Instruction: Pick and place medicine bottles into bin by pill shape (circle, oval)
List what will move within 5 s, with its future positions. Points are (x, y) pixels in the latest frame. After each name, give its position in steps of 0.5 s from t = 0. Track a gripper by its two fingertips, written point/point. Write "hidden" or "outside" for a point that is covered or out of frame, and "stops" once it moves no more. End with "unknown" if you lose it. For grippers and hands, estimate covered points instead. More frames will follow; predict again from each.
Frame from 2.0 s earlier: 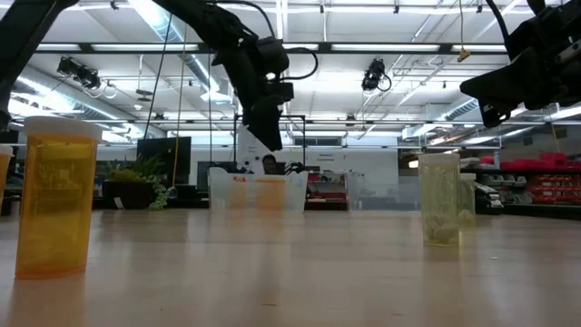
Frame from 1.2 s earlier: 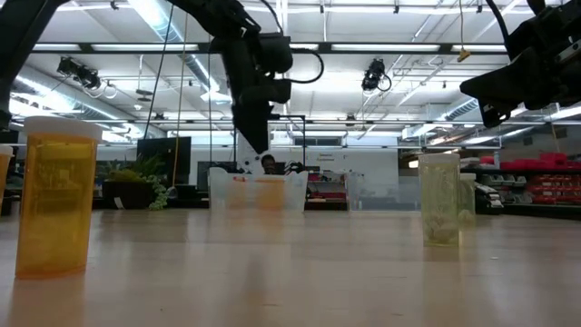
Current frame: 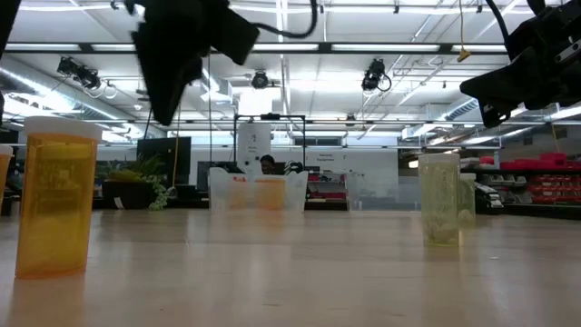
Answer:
robot's left gripper: (163, 125)/(158, 122) (116, 100)/(104, 105) (40, 83)/(15, 82) (38, 77)/(18, 75) (17, 95)/outside (7, 72)/outside outside outside outside outside outside

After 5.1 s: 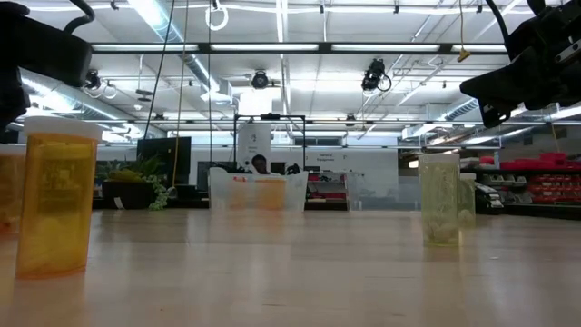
amber pill bottle with white cap: (8, 188) (54, 175) (141, 149) (219, 136) (251, 143) (253, 145) (251, 165) (249, 171) (242, 176) (237, 179) (232, 185)
robot's left gripper: outside (30, 188)/(19, 190) (130, 156)/(128, 152) (212, 145)/(214, 143) (244, 145)/(249, 147) (247, 146)/(252, 148) (245, 168)/(249, 172) (241, 170)/(246, 174) (235, 176)/(241, 178) (228, 179)/(236, 180) (222, 182)/(230, 182)

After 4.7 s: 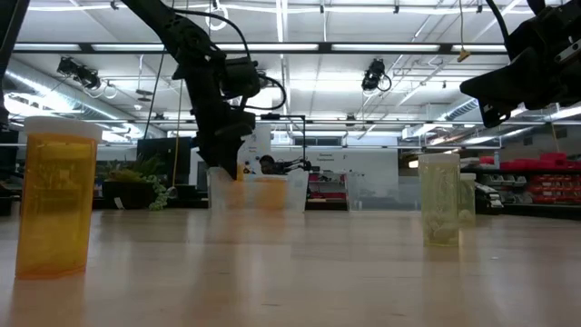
amber pill bottle with white cap: (234, 181) (231, 188) (230, 191) stops
robot's left gripper: (224, 180)/(233, 181) (223, 181)/(231, 182) (224, 177)/(234, 177) (245, 151)/(251, 150) (248, 150)/(249, 149) (247, 124)/(246, 120) (223, 121)/(219, 115) (208, 125)/(201, 118) (160, 149)/(143, 142) (119, 163)/(86, 152) (107, 183)/(50, 178)
robot's right gripper: (460, 92)/(460, 92) (460, 92)/(460, 92) (460, 92)/(460, 92) (460, 92)/(460, 92) (460, 92)/(460, 92) (460, 92)/(460, 92) (460, 92)/(460, 92) (455, 84)/(455, 84) (451, 83)/(451, 83) (437, 94)/(437, 94) (427, 77)/(427, 77)

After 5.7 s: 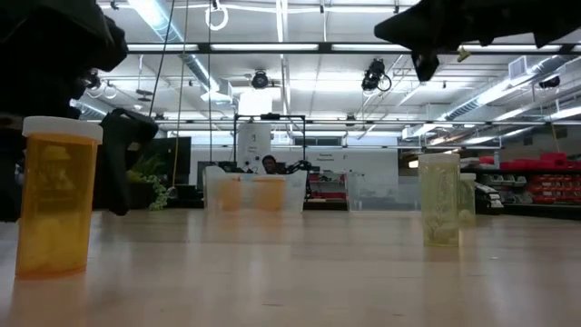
amber bottle of round pills: (57, 197) (57, 197) (57, 197) (58, 197) (114, 196) (237, 182) (306, 153) (323, 144) (322, 127) stops
robot's left gripper: (117, 211)/(12, 215) (101, 242)/outside (106, 268)/outside (82, 269)/(28, 280) (146, 251)/(114, 255) (249, 226)/(239, 228) (311, 185)/(310, 186) (329, 163)/(331, 165) (331, 145)/(334, 146) (329, 142)/(332, 143) (325, 151)/(328, 153)
robot's right gripper: (376, 35)/(376, 35) (351, 40)/(351, 40) (351, 43)/(351, 43) (355, 46)/(355, 46) (360, 63)/(360, 63) (372, 84)/(372, 84) (380, 98)/(380, 98) (382, 114)/(378, 116) (367, 129)/(367, 130) (351, 134)/(351, 134) (333, 127)/(332, 127)

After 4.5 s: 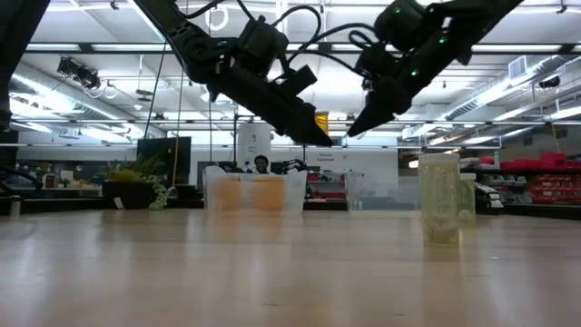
amber bottle of round pills: (320, 126) (319, 129) (318, 131) (318, 132) (324, 139) (343, 142) (360, 149) (364, 156) (366, 163) (365, 163) (362, 177)
robot's left gripper: (329, 142)/(332, 143) (325, 151)/(328, 153) (325, 151)/(328, 153) (327, 150)/(330, 152) (324, 152)/(329, 155) (312, 166)/(317, 170) (306, 151)/(310, 153) (286, 142)/(289, 142) (261, 132)/(263, 129) (236, 122)/(237, 118) (208, 111)/(208, 105)
robot's right gripper: (351, 134)/(351, 134) (333, 127)/(332, 127) (319, 124)/(319, 124) (319, 124)/(319, 124) (322, 129)/(322, 128) (341, 136)/(342, 135) (357, 139)/(360, 139) (359, 146)/(362, 147) (362, 155)/(366, 157) stops

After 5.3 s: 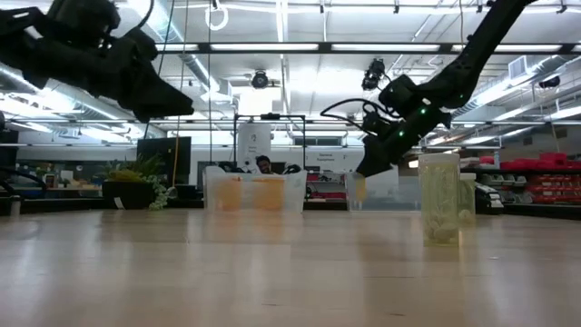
robot's left gripper: (194, 111)/(193, 104) (181, 102)/(178, 92) (173, 100)/(168, 89) (168, 94)/(159, 86) (163, 125)/(155, 118) (162, 129)/(152, 125) stops
robot's right gripper: (355, 177)/(359, 177) (355, 186)/(359, 186) (354, 187)/(359, 187) (357, 190)/(363, 190) (366, 169)/(372, 170) (358, 136)/(362, 140) (366, 136)/(365, 144) (432, 164)/(430, 171) (454, 171)/(450, 177) (467, 191)/(461, 193) (468, 198)/(463, 198)

